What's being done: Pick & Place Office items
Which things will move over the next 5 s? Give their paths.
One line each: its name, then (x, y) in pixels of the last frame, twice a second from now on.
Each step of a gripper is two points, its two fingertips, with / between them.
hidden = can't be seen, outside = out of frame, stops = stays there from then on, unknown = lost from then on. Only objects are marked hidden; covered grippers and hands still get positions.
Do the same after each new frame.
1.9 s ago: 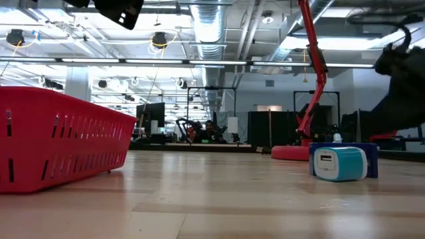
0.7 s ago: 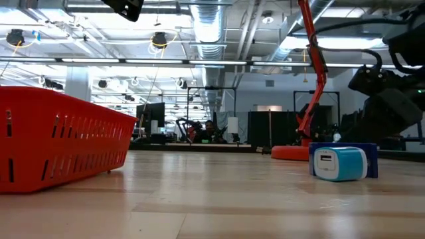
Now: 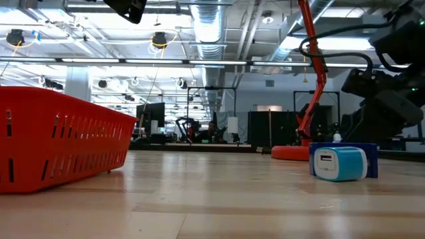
pink USB charger: hidden hidden hidden hidden (245, 116) hidden (257, 158) (251, 157) stops
robot's left gripper: outside outside outside (135, 1)/outside (104, 26)/(82, 6) (103, 27)/(80, 7) (103, 27)/(80, 7) (103, 25)/(81, 5) (105, 23)/(82, 3) (106, 19)/outside (108, 14)/outside
robot's right gripper: (340, 150)/(337, 150) (341, 164)/(337, 161) (336, 163)/(335, 162) (290, 100)/(287, 102) (251, 126)/(236, 117) (258, 162)/(236, 157) (272, 163)/(234, 156) (254, 100)/(240, 86) (280, 65)/(279, 76) (272, 130)/(279, 130) (244, 163)/(255, 159)

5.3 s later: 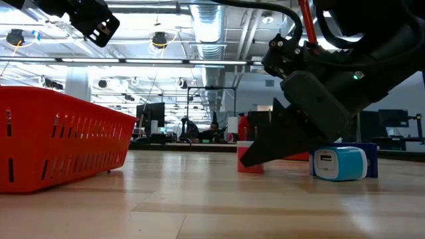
pink USB charger: (251, 157) (204, 94) (176, 55) (148, 17) (122, 8) (114, 3) (114, 0) (116, 0) (118, 0) (119, 1) (99, 9)
robot's left gripper: (108, 14)/outside (130, 21)/(114, 5) (144, 36)/(126, 31) (145, 21)/(116, 9) (152, 14)/outside outside outside outside outside outside outside
robot's right gripper: (244, 164)/(250, 161) (199, 97)/(205, 99) (162, 42)/(167, 55) (143, 7)/(149, 26) outside/(120, 24) outside/(111, 3) outside/(112, 4) outside/(112, 1) outside outside/(113, 1) outside/(126, 12)

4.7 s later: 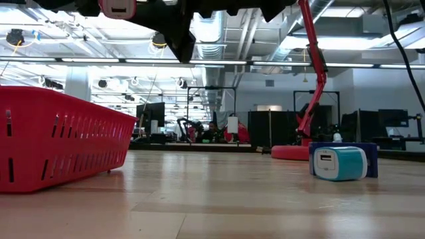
pink USB charger: (118, 3) (78, 12) (13, 28) (0, 69) (1, 84) (8, 97) (13, 110) (16, 124) (18, 138) (19, 150) (19, 150)
red plastic basket: (56, 138) (56, 138) (56, 138) (56, 138) (57, 138) (60, 139) (63, 139) (65, 140) stops
robot's left gripper: outside (94, 3)/outside (48, 34)/outside (1, 82)/outside outside (33, 108)/outside (49, 111)/outside (55, 116)/(7, 116) (54, 124)/(28, 127) (56, 108)/(55, 108) (115, 54)/(98, 47)
robot's right gripper: outside/(112, 7) outside/(164, 37) (188, 28)/(195, 72) (188, 24)/(194, 72) (184, 16)/(191, 66) (184, 17)/(192, 67) (185, 18)/(192, 68) (185, 19)/(192, 68) (185, 19)/(192, 68) (183, 27)/(193, 73) (293, 52)/(288, 91)

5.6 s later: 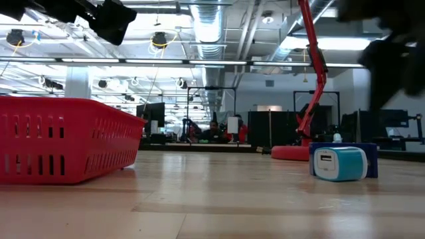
small dark blue box: (343, 160) (343, 160) (343, 160) (341, 156) (249, 94) (156, 62) (119, 52) (120, 58) (108, 60) hidden hidden
robot's left gripper: (133, 14)/outside outside outside outside (157, 34)/(146, 13) (138, 51)/(122, 36) (128, 64)/(110, 52) (126, 58)/(119, 53) (114, 61)/(111, 58) outside outside
robot's right gripper: (412, 92)/(374, 111) (373, 99)/(354, 119) (370, 141)/(345, 148) (360, 165)/(354, 166) (264, 87)/(264, 90) (161, 60)/(164, 63) (132, 55)/(137, 58) (137, 60)/(141, 63) (140, 60)/(148, 64) (174, 80)/(181, 83) (170, 78)/(179, 83)

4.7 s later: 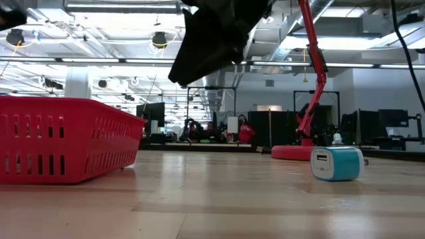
robot's left gripper: outside outside outside outside outside outside outside outside (51, 39)/outside (119, 48)/(109, 7) (137, 56)/(138, 23)
robot's right gripper: (172, 80)/(180, 84) (168, 76)/(177, 81) (169, 76)/(178, 82) (169, 76)/(178, 82) (169, 77)/(178, 82) (170, 77)/(179, 83) (170, 78)/(179, 83) (211, 77)/(216, 81) (312, 91)/(311, 97) (351, 95)/(336, 118) (360, 115)/(336, 127)

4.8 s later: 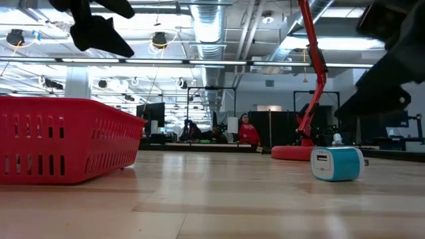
teal USB charger: (337, 164) (337, 164) (337, 164) (337, 164) (336, 144) (320, 90) (287, 76) (265, 123) (253, 149) (251, 160) (252, 161)
robot's left gripper: (133, 53)/(132, 18) (137, 56)/(139, 23) (142, 50)/(144, 13) (143, 47)/(146, 8) (143, 47)/(146, 9) (143, 46)/(141, 10) (136, 51)/(124, 18) (129, 60)/(115, 33) (128, 61)/(114, 35) (128, 61)/(114, 35) (132, 56)/(119, 26)
robot's right gripper: (358, 89)/(338, 116) (379, 145)/(338, 147) (366, 168)/(325, 164) (356, 164)/(320, 160) (347, 180)/(323, 177) (312, 90)/(301, 97) (296, 79)/(276, 77) (272, 144)/(248, 139) (264, 155)/(235, 148) (269, 152)/(234, 146) (277, 52)/(250, 63)

